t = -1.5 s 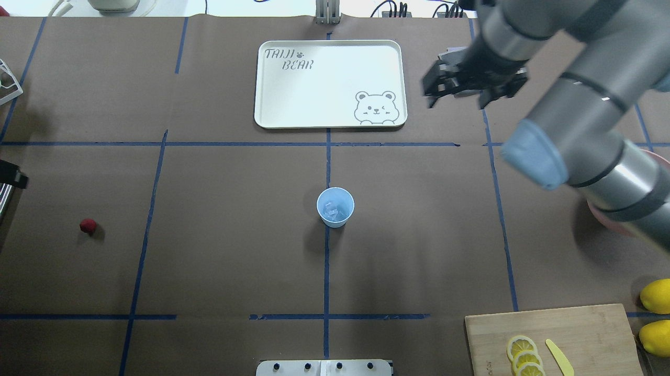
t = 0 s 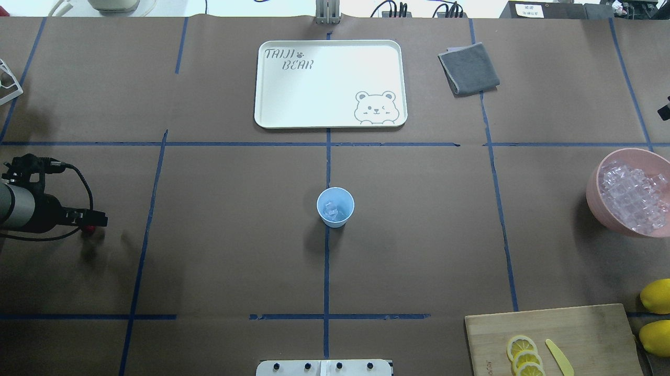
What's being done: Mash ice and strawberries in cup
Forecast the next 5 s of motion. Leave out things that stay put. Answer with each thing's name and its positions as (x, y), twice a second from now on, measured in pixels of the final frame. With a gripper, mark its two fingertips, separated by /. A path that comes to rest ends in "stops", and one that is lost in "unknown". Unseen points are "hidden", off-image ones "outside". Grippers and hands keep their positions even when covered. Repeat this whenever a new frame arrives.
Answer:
red strawberry: (89, 226) hidden hidden hidden hidden hidden (202, 185) (276, 183) (309, 186) (323, 193) (331, 201)
robot's left gripper: (73, 221)/(109, 222) (75, 224)/(106, 225) (77, 225)/(106, 225) (85, 225)/(101, 225) (86, 221)/(98, 221) (109, 209)/(123, 209) (201, 181)/(216, 178) (281, 177)/(296, 172) (311, 196)/(325, 191) (325, 198)/(338, 193) (326, 199)/(340, 194)
robot's right gripper: (663, 115)/outside (663, 114)/outside (663, 113)/outside (663, 113)/outside (668, 113)/outside outside outside outside stops

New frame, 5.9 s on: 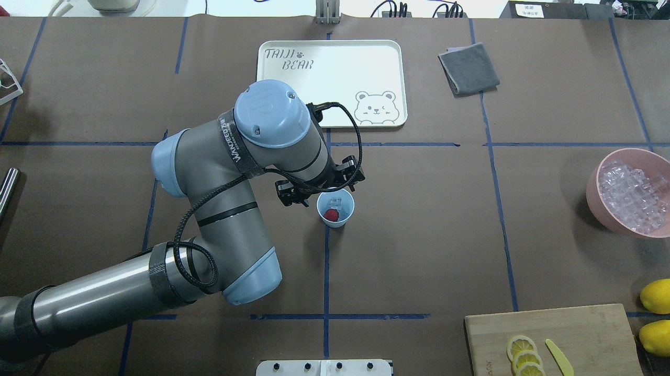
robot's left gripper: (310, 201)/(351, 187) (272, 192)/(314, 180) (165, 175)/(212, 172) (57, 158)/(105, 163) outside/(10, 161) outside outside/(12, 177) outside/(26, 185) outside/(26, 191) outside/(29, 196) (6, 198)/(24, 198)

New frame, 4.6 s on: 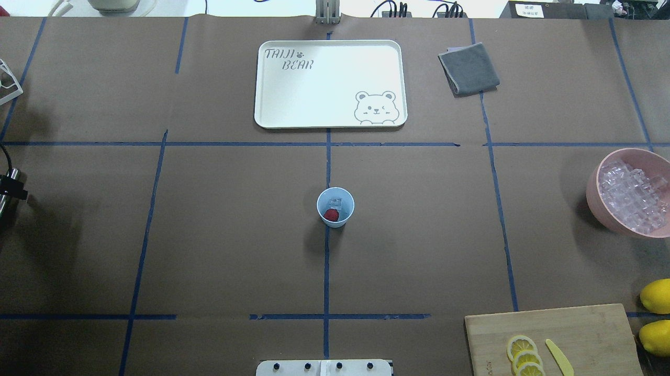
steel muddler with black tip: (3, 201) (2, 201) (1, 178) (19, 127) (121, 102) (181, 106) (226, 118) (270, 129) (292, 139) (312, 148) (332, 157)
robot's left gripper: outside/(30, 197) (8, 199)/(20, 199) (4, 180)/(15, 181) (22, 111)/(35, 114) (114, 77)/(126, 81) (209, 76)/(222, 79) (242, 100)/(254, 103) (268, 109)/(282, 113) (297, 110)/(311, 116) (316, 123)/(330, 128) (333, 134)/(346, 139)

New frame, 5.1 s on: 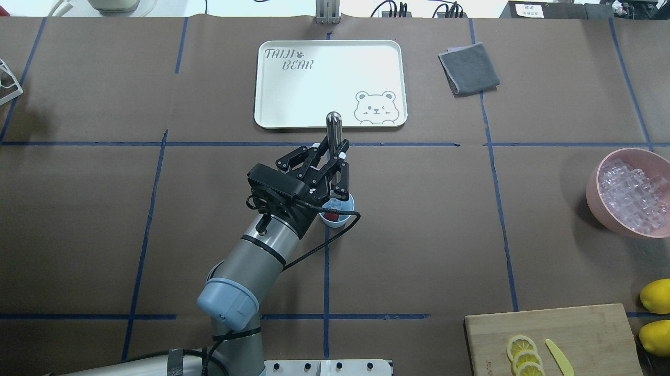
steel muddler with black tip: (335, 159) (337, 170) (337, 171) (336, 173) (334, 175) (333, 174) (333, 160) (332, 128) (284, 121) (214, 127) (143, 132)
robot's left gripper: (334, 136)/(347, 141) (338, 150)/(351, 155) (337, 150)/(351, 155) (337, 152)/(350, 157) (334, 154)/(347, 159) (332, 155)/(345, 159) (335, 145)/(348, 150) (334, 114)/(349, 120) (292, 68)/(306, 72) (210, 60)/(219, 62) (145, 92)/(155, 90)

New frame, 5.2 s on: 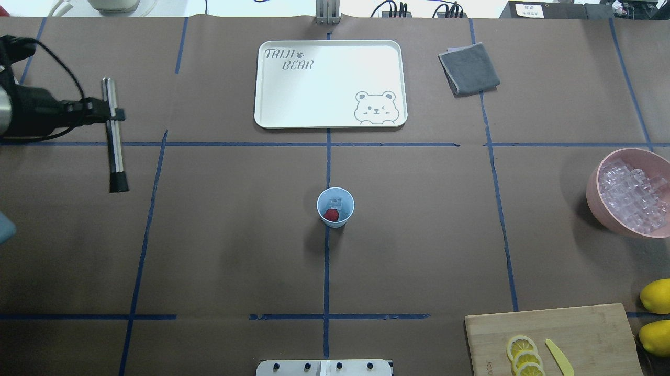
steel muddler with black tip: (113, 135) (43, 179) (0, 201) hidden hidden hidden (0, 194) stops
robot's left gripper: (114, 119)/(124, 117) (44, 165)/(54, 161) (3, 194)/(14, 194) outside outside outside outside outside/(2, 195) outside outside outside

